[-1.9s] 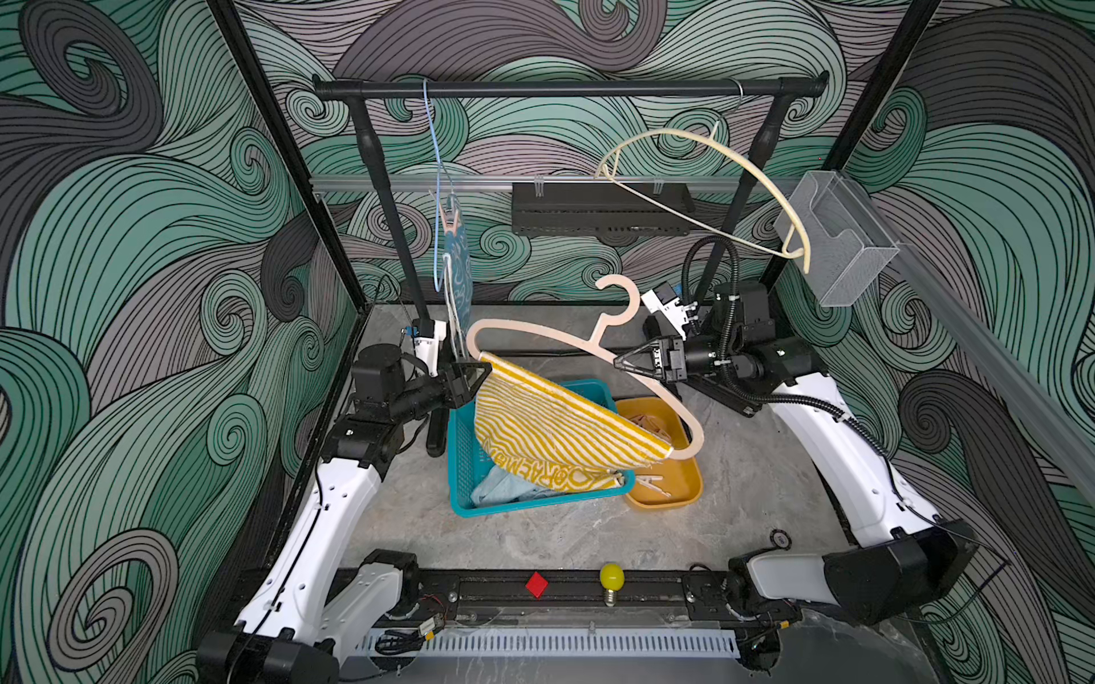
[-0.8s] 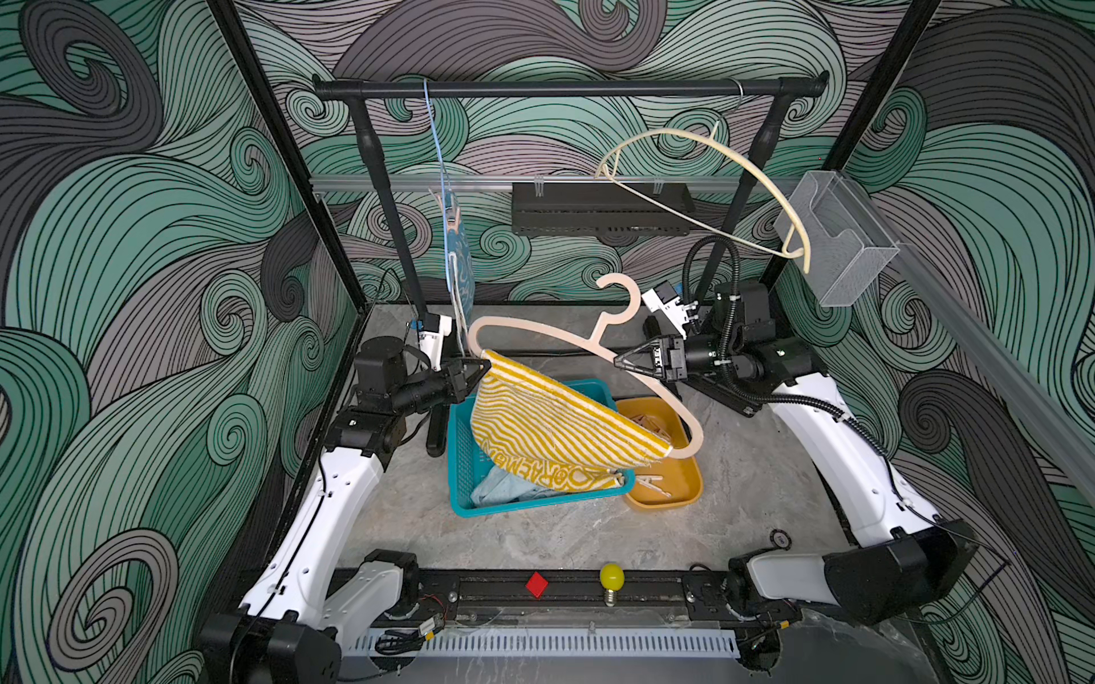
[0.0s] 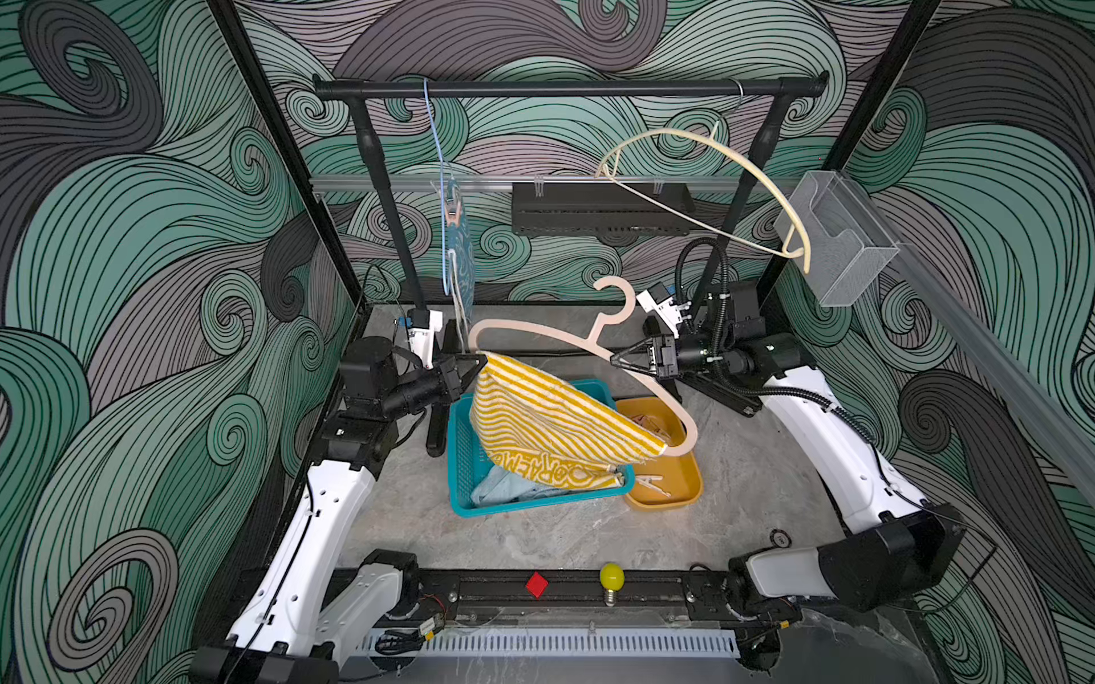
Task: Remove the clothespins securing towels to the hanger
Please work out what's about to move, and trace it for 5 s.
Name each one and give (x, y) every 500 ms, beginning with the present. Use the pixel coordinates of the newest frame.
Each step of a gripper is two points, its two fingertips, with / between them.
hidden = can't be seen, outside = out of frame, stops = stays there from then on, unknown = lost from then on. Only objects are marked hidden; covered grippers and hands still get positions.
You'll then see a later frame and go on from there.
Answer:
yellow striped towel: (547, 426) (549, 419) (537, 402) (521, 386) (512, 377) (506, 359) (491, 354) (479, 359) (472, 368) (481, 388) (487, 399)
pink plastic hanger: (589, 366) (589, 366) (589, 373) (587, 376) (587, 380) (587, 383) (594, 390) (604, 383) (623, 374) (630, 369) (633, 369)
blue wire hanger: (443, 197) (440, 197) (438, 197) (434, 197) (432, 197) (426, 195) (419, 193) (419, 193) (436, 195) (426, 195) (436, 196)
blue bunny-print towel: (457, 279) (459, 279) (457, 279) (454, 279) (452, 280) (443, 298) (441, 301) (450, 298) (462, 274) stops
robot's left gripper: (485, 360)/(485, 360) (484, 339)/(484, 339) (475, 317)/(476, 317) (472, 292)/(473, 292) (477, 275)/(478, 275) (468, 255)/(468, 255) (455, 237)/(456, 237) (448, 243)/(449, 243) (449, 256)/(450, 256) (456, 282)/(457, 282) (461, 307)/(462, 307)
robot's right gripper: (613, 360)/(613, 360) (612, 360)/(612, 360) (611, 366)/(612, 366) (611, 370)/(612, 370) (611, 375)/(612, 375) (612, 376)/(612, 376) (613, 384)/(614, 384) (617, 377)/(618, 377) (634, 368)/(635, 368) (641, 363)/(642, 363) (648, 359)/(649, 359)

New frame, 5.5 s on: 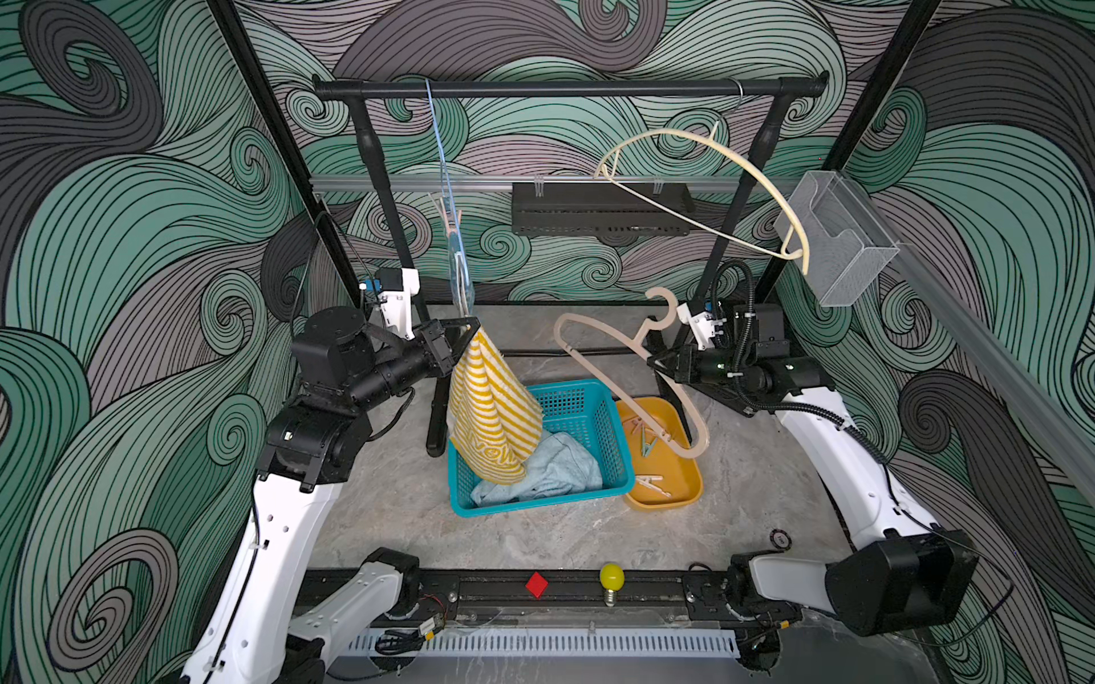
yellow striped towel: (493, 410) (510, 424) (527, 433) (542, 436) (547, 448) stops
pink plastic hanger: (637, 368) (638, 369) (642, 363) (645, 359) (645, 363) (642, 364) (640, 367) (639, 377) (637, 387) (634, 398) (627, 402)
blue wire hanger: (447, 197) (462, 193) (474, 186) (477, 183) (469, 188) (452, 195) (443, 197) (434, 196) (428, 194) (423, 192) (416, 190)
beige clothespin: (448, 207) (440, 209) (438, 214) (429, 215) (443, 209) (445, 207) (453, 205) (461, 206) (466, 209) stops
robot's left gripper: (477, 323)/(478, 323) (517, 335)/(518, 335) (560, 346)/(560, 346) (598, 356)/(598, 356) (593, 397)/(593, 397) (564, 425)/(565, 425) (533, 434)/(555, 430) (519, 418)/(541, 417) (530, 381)/(552, 384) (554, 360)/(578, 367) (589, 355)/(610, 365)
robot's right gripper: (649, 361)/(650, 362) (652, 363)/(653, 364) (658, 357)/(659, 357) (662, 352)/(663, 352) (661, 356)/(662, 356) (658, 357)/(659, 358) (658, 360)/(659, 360) (652, 371)/(653, 371) (648, 377)/(649, 376) (645, 389)/(646, 388) (634, 397)/(635, 397)

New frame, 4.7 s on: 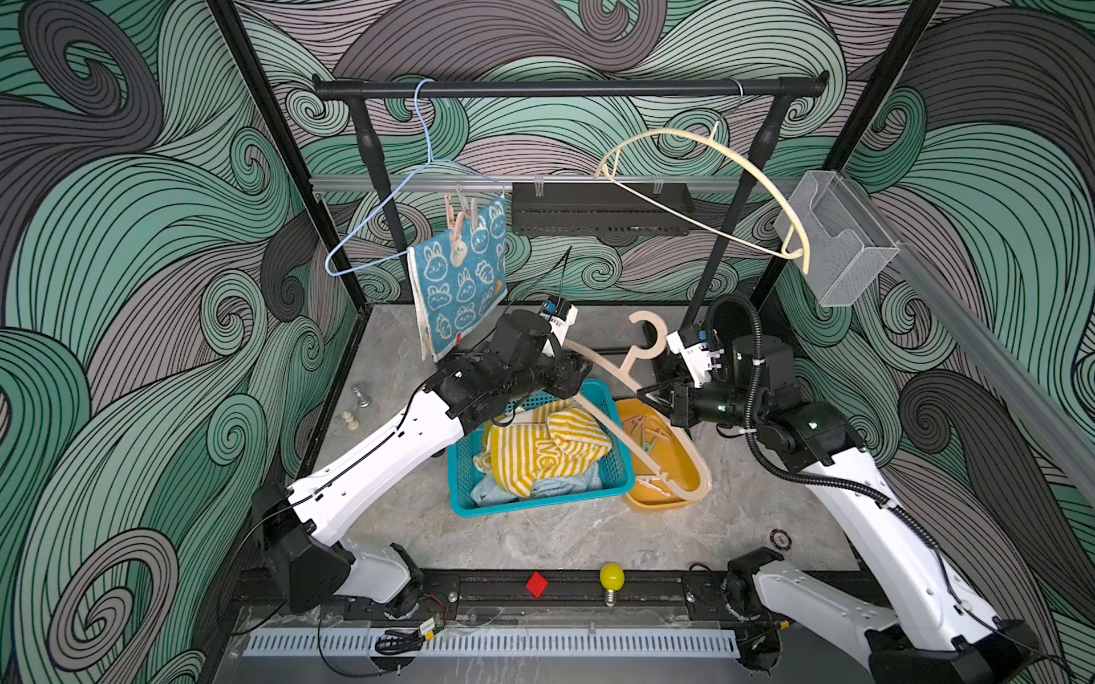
pink plastic hanger: (633, 402) (624, 402) (621, 402) (619, 402) (618, 400) (613, 390) (600, 378) (583, 359) (584, 350) (587, 346) (595, 342)
robot's left gripper: (567, 358)/(591, 366) (597, 353)/(617, 363) (604, 352)/(625, 365) (611, 356)/(629, 367) (623, 365)/(624, 366) (611, 355)/(614, 357) (597, 344)/(601, 346) (581, 328)/(585, 330) (581, 319)/(585, 320) (583, 315)/(587, 316) (572, 312)/(597, 319)
robot's right gripper: (639, 394)/(640, 394) (632, 397)/(633, 397) (631, 397)/(632, 396) (629, 398)/(630, 397) (627, 396)/(628, 396) (623, 393)/(637, 389) (646, 390)/(669, 381) (664, 404)/(688, 392) (658, 414)/(671, 408) (662, 409)/(665, 407) (669, 405)/(671, 405)

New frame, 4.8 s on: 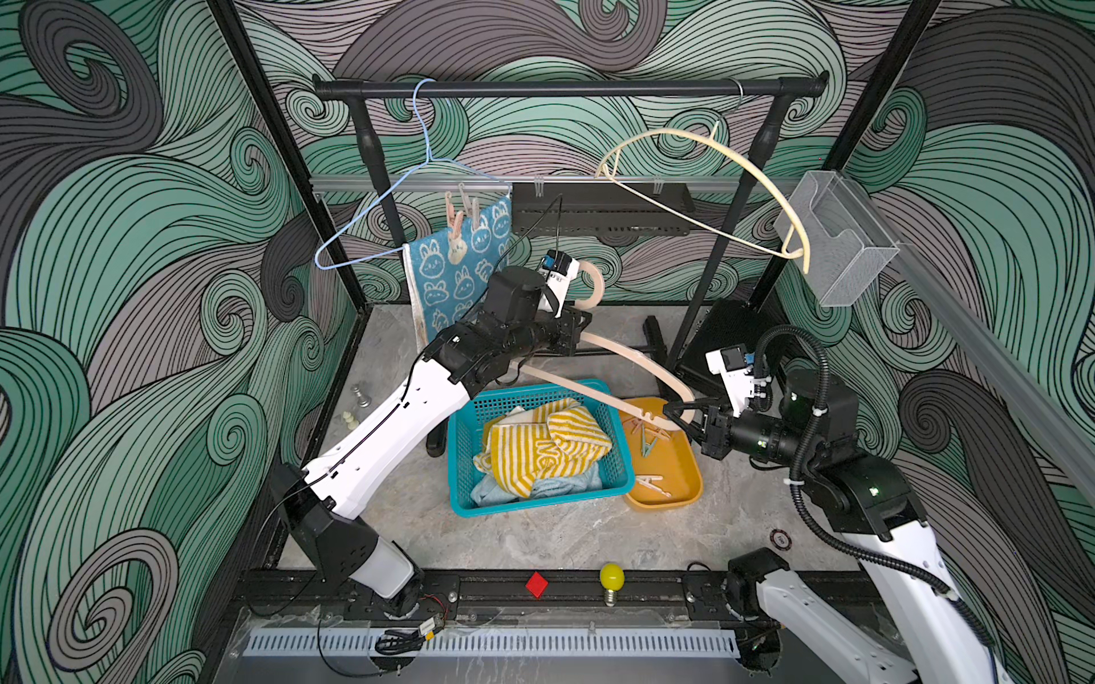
pink plastic hanger: (589, 347) (604, 335) (621, 304) (635, 256) (642, 215) (643, 192) (635, 189) (627, 186) (619, 183) (622, 183) (632, 183)
robot's left gripper: (582, 315)/(587, 317) (565, 308)/(594, 316) (537, 324)/(566, 333) (526, 347)/(555, 354) stops
robot's right gripper: (665, 408)/(667, 407) (675, 398)/(677, 397) (685, 371)/(687, 370) (699, 334)/(702, 333) (707, 302)/(710, 301) (703, 278)/(705, 277) (693, 264)/(696, 263) (681, 261)/(684, 260) (673, 262)/(676, 261) (673, 267)/(676, 266) (669, 283)/(688, 278)

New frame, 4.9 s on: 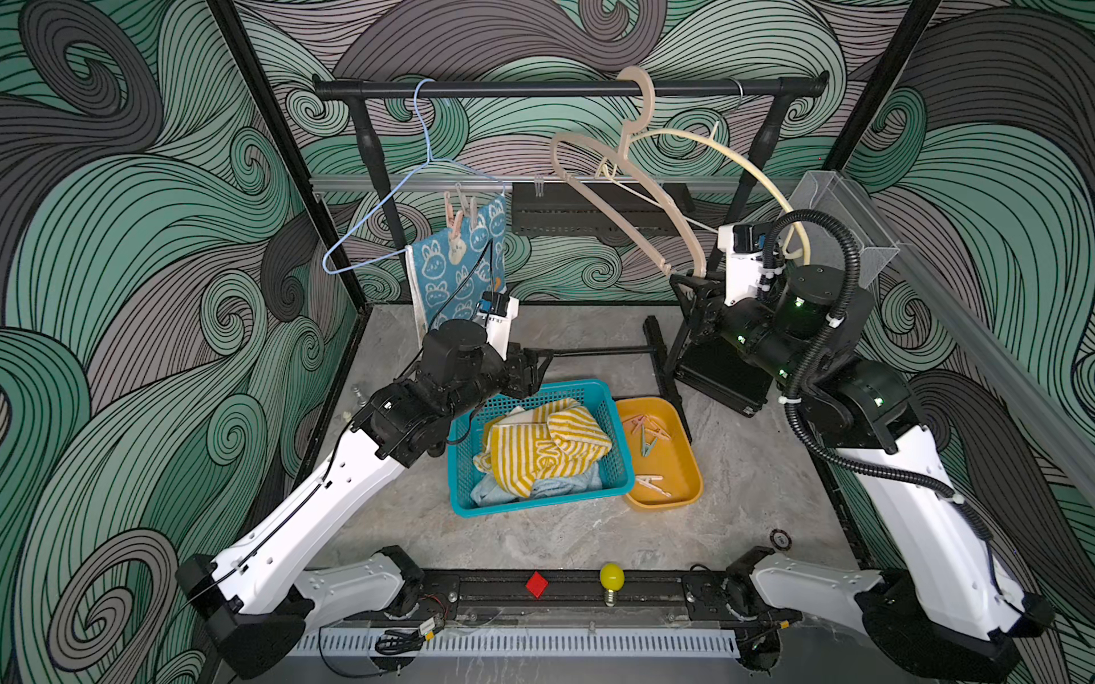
blue wire hanger: (417, 192) (419, 192) (419, 192) (419, 192) (423, 193) (428, 194) (433, 197) (445, 197) (460, 193) (457, 188) (457, 185)
pink clothespin: (455, 227) (455, 227) (456, 227) (457, 227) (457, 226) (458, 225) (452, 221) (453, 219) (455, 219) (440, 217) (429, 217)
beige clothespin: (472, 212) (472, 212) (472, 212) (472, 212) (471, 211) (469, 209) (459, 207) (450, 205) (445, 209) (426, 209) (416, 209)
robot's left gripper: (521, 347)/(550, 354) (500, 344)/(532, 349) (440, 294)/(482, 300) (350, 257)/(414, 262) (316, 264)/(384, 264) (359, 256)/(415, 256) (403, 269)/(448, 271) (405, 274)/(447, 278) (393, 298)/(435, 303) (387, 304)/(431, 309) (390, 310)/(433, 313)
robot's right gripper: (671, 278)/(686, 274) (666, 314)/(694, 306) (647, 360)/(671, 354) (619, 367)/(638, 361) (596, 382)/(613, 372) (593, 380)/(610, 370) (563, 385)/(581, 366) (518, 354)/(540, 329) (489, 285)/(521, 255) (485, 235)/(490, 231) (493, 229)/(494, 228)

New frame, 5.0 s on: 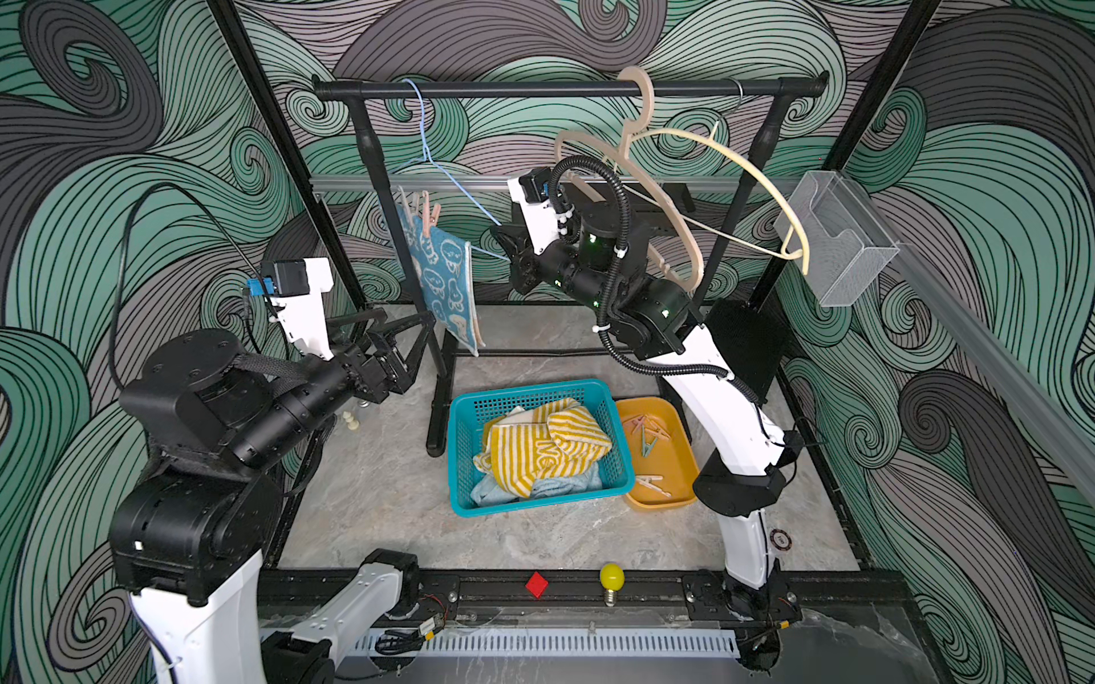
blue wire hanger: (457, 185) (460, 167) (465, 153) (480, 156) (516, 183) (557, 235) (548, 276) (533, 321) (525, 351) (523, 364) (522, 373)
blue bunny-print towel: (440, 272) (444, 258) (448, 247) (456, 252) (487, 279) (523, 329) (514, 367) (506, 406) (503, 433) (503, 447) (503, 457)
pink clothespin: (429, 217) (433, 200) (439, 188) (453, 193) (490, 217) (531, 268) (518, 315) (504, 363) (504, 397) (504, 409) (503, 414)
beige clothespin: (416, 209) (415, 191) (417, 177) (428, 183) (465, 207) (503, 261) (487, 310) (473, 365) (475, 402) (476, 413) (477, 417)
robot's left gripper: (390, 310)/(433, 313) (393, 313)/(435, 313) (392, 326)/(434, 322) (389, 326)/(431, 321) (387, 324)/(430, 320) (397, 323)/(439, 323) (404, 334)/(445, 335) (409, 342)/(449, 346) (433, 350)/(468, 354) (481, 355)/(514, 364) (489, 349)/(518, 353)
robot's right gripper: (493, 229)/(494, 228) (502, 212)/(503, 211) (527, 199)/(528, 198) (544, 202)/(545, 201) (574, 234)/(575, 233) (654, 288)/(654, 288) (650, 312)/(650, 311) (620, 335)/(620, 334) (610, 359)/(610, 359) (597, 375)/(597, 375) (593, 376)/(593, 376)

